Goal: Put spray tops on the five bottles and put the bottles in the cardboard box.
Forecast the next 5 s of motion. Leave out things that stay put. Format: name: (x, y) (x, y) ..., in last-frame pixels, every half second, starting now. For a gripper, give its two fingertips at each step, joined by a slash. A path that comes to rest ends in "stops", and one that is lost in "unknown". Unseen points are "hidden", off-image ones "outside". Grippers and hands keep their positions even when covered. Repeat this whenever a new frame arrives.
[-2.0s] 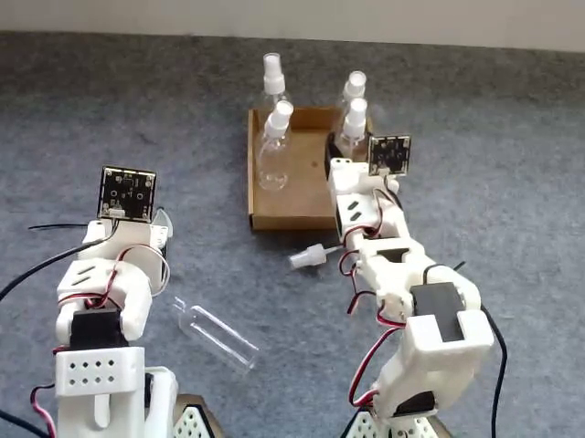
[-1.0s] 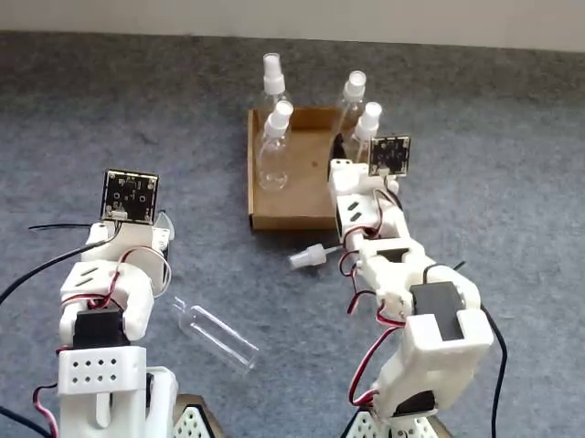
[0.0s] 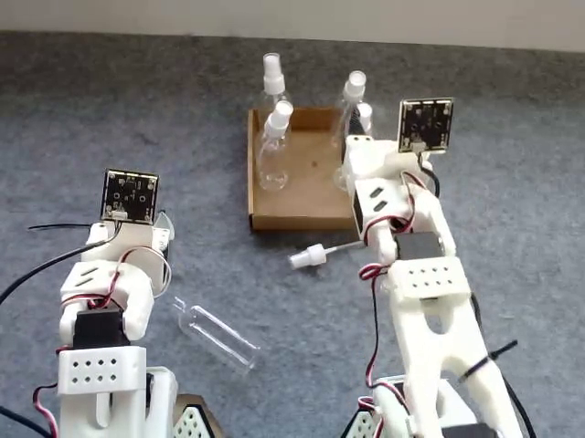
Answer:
clear plastic bottle: (218, 336) hidden hidden hidden hidden (313, 278) hidden hidden hidden hidden hidden
white spray top with tube: (329, 249) (329, 249) (329, 249) (329, 249) (329, 249) (329, 249) (328, 249) (324, 247) (320, 246) (267, 242) (179, 235)
left gripper: (129, 211)/(163, 213) outside outside outside outside (142, 197)/(174, 211) (251, 240)/(273, 268) (267, 244)/(283, 268) (283, 248)/(294, 268) (230, 246)/(238, 265) (131, 240)/(139, 260)
right gripper: (354, 111)/(404, 113) (289, 195)/(331, 185) (175, 336)/(199, 306) (192, 342)/(211, 314) (239, 322)/(261, 297) (357, 285)/(389, 272) (447, 282)/(485, 288) (448, 285)/(485, 291) stops

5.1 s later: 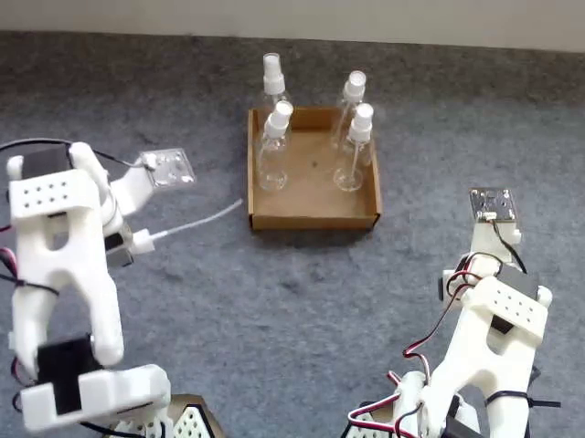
white spray top with tube: (162, 234) (128, 203) hidden hidden (136, 220) hidden (139, 220) (158, 216) (176, 210) (185, 207) hidden
left gripper: (112, 239)/(119, 259) (108, 235)/(132, 243) (128, 235)/(193, 244) (121, 231)/(163, 249) (115, 227)/(132, 255) (146, 218)/(164, 239) (116, 220)/(135, 235) (121, 228)/(138, 243) (154, 225)/(166, 246) (167, 217)/(173, 246) (186, 212)/(190, 242)

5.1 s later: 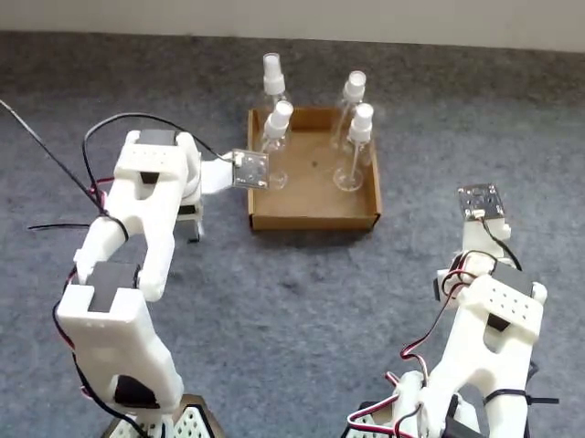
white spray top with tube: hidden hidden hidden hidden hidden hidden (184, 204) hidden (169, 218) (162, 189) (183, 163)
black zip tie: (75, 226) (75, 226) (75, 226) (75, 226) (75, 226) (75, 226) (75, 229) (74, 243) (75, 253) (75, 253) hidden
left gripper: (190, 212)/(194, 241) (196, 212)/(198, 242) (199, 217)/(202, 245) (179, 208)/(195, 224) (179, 209)/(190, 228) (179, 209)/(186, 233) (178, 211)/(183, 235) (169, 208)/(179, 223) (162, 203)/(181, 211) (156, 172)/(177, 177) (177, 138)/(203, 145)
right gripper: (445, 288)/(482, 292) (446, 287)/(483, 290) (446, 287)/(483, 290) (446, 287)/(483, 290) (446, 287)/(483, 290) (446, 287)/(483, 290) (446, 287)/(483, 290) (445, 285)/(482, 288) (441, 273)/(478, 276) (435, 262)/(473, 264) (398, 250)/(438, 247)

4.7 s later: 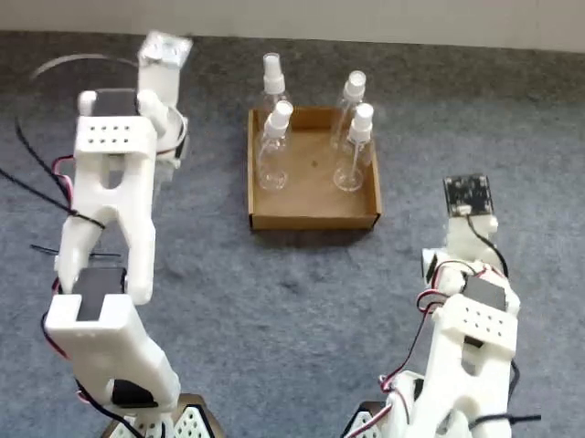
clear plastic bottle: hidden hidden hidden (300, 226) (300, 231) (300, 234) (307, 233) (326, 225) (336, 215) (342, 211) (350, 208)
white spray top with tube: (160, 178) (199, 153) (238, 129) (272, 110) (289, 112) (301, 135) (303, 178) (318, 162) (330, 138) (340, 153) (357, 164)
left gripper: (154, 159)/(175, 164) (193, 124)/(221, 131) (233, 88)/(267, 98) (268, 62)/(306, 74) (285, 68)/(320, 81) (297, 99)/(327, 112) (296, 155)/(325, 168) (283, 177)/(314, 193) (234, 153)/(276, 170) (235, 113)/(286, 134) (283, 86)/(335, 115)
right gripper: (432, 257)/(472, 259) (375, 244)/(416, 238) (317, 231)/(359, 217) (271, 222)/(315, 202) (272, 228)/(315, 209) (272, 233)/(315, 213) (276, 236)/(318, 212) (295, 223)/(340, 202) (307, 202)/(359, 191) (313, 193)/(367, 180) (320, 185)/(376, 170)

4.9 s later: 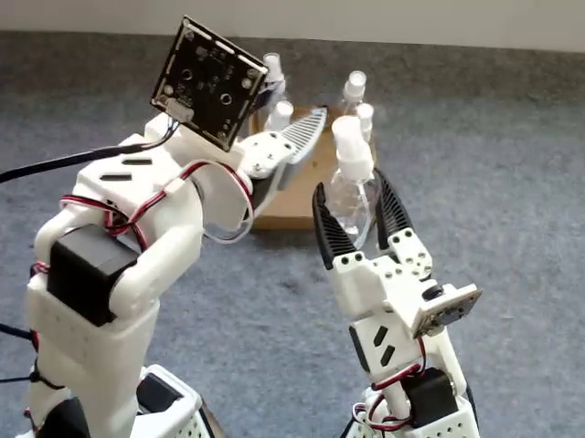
clear plastic bottle: (350, 208) (352, 210) (336, 216) (322, 223) (321, 225) (322, 225) (321, 215) (302, 179) (282, 144) (295, 140) (317, 143)
white spray top with tube: (355, 164) (367, 161) (346, 168) (327, 178) (322, 183) (319, 182) (319, 170) (298, 132) (278, 94) (295, 91) (322, 97)
left gripper: (271, 80)/(325, 109) (331, 108)/(376, 140) (304, 71)/(350, 103) (312, 82)/(354, 115) (302, 107)/(340, 138) (290, 109)/(329, 139) (268, 100)/(316, 134) (245, 146)/(300, 181) (222, 191)/(285, 229) (219, 201)/(281, 238) (220, 203)/(280, 239)
right gripper: (320, 183)/(376, 169) (320, 190)/(377, 173) (305, 193)/(361, 178) (289, 207)/(339, 188) (288, 210)/(337, 189) (291, 210)/(339, 192) (291, 201)/(338, 184) (271, 171)/(318, 153) (250, 140)/(298, 123) (265, 132)/(316, 117) (288, 130)/(342, 118)

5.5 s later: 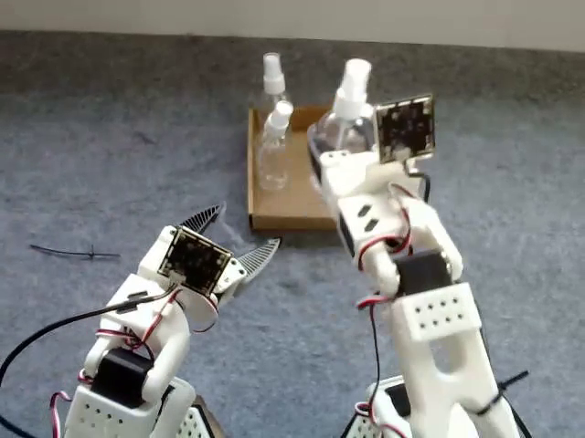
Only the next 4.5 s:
clear plastic bottle: (339, 147) (332, 168) (329, 179) (331, 182) (335, 185) (335, 187) (337, 186) (340, 185) (336, 186) (334, 187)
white spray top with tube: (348, 102) (338, 129) (335, 142) (337, 147) (340, 151) (338, 153) (343, 154) (349, 154) (339, 156) (333, 158)
right gripper: (312, 128)/(369, 119) (307, 148)/(359, 141) (305, 158)/(355, 151) (307, 161)/(356, 155) (312, 164)/(359, 158) (313, 167)/(360, 160) (315, 167)/(365, 160) (318, 165)/(371, 159) (316, 158)/(369, 151) (314, 154)/(367, 147)

